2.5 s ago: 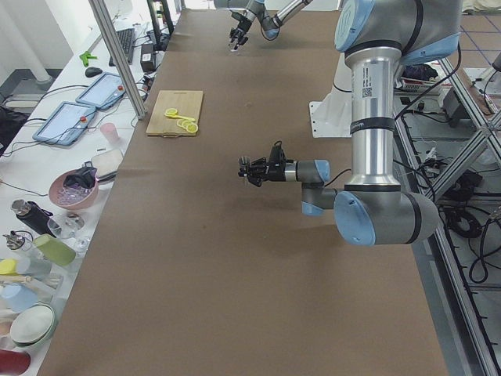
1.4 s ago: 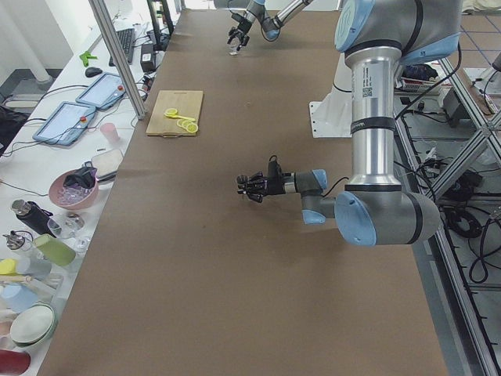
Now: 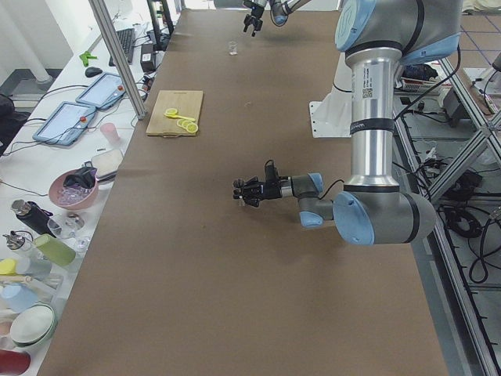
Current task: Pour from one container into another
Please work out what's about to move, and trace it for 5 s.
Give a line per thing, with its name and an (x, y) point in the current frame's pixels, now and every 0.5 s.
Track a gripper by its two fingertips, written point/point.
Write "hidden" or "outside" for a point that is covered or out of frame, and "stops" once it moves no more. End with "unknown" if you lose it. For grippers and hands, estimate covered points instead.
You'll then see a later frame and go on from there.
robot's left gripper: (233, 197)/(234, 193) (233, 194)/(234, 190) (234, 193)/(234, 189) (234, 195)/(234, 190) (234, 195)/(234, 191) (234, 198)/(235, 189) (236, 201)/(238, 185) (237, 200)/(238, 183) (238, 197)/(239, 180) (239, 189)/(242, 172) (239, 174)/(243, 158)
robot's right gripper: (253, 38)/(245, 34) (259, 32)/(254, 29) (259, 30)/(256, 26) (257, 29)/(256, 24) (252, 27)/(252, 22) (246, 19)/(247, 12) (253, 14)/(254, 7) stops

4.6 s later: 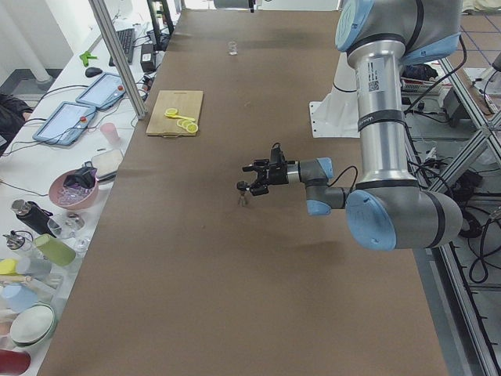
robot's left gripper: (240, 188)/(242, 171) (238, 172)/(243, 156) (231, 158)/(239, 142) (223, 152)/(234, 137) (215, 152)/(227, 138) (204, 154)/(218, 141) (200, 168)/(215, 155) (200, 192)/(215, 176) (204, 227)/(218, 207) (219, 255)/(228, 231) (229, 270)/(235, 243)

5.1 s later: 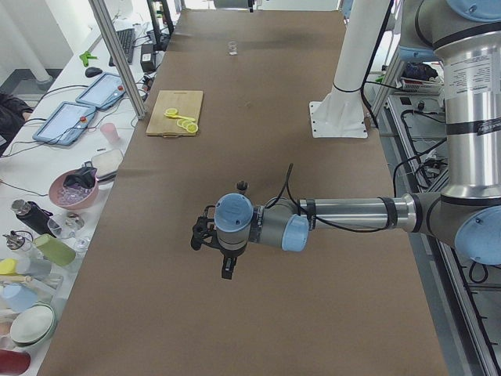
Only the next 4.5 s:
robot's left gripper: (229, 272)/(235, 244) (234, 277)/(240, 249) (239, 284)/(246, 255) (240, 285)/(245, 256) stops

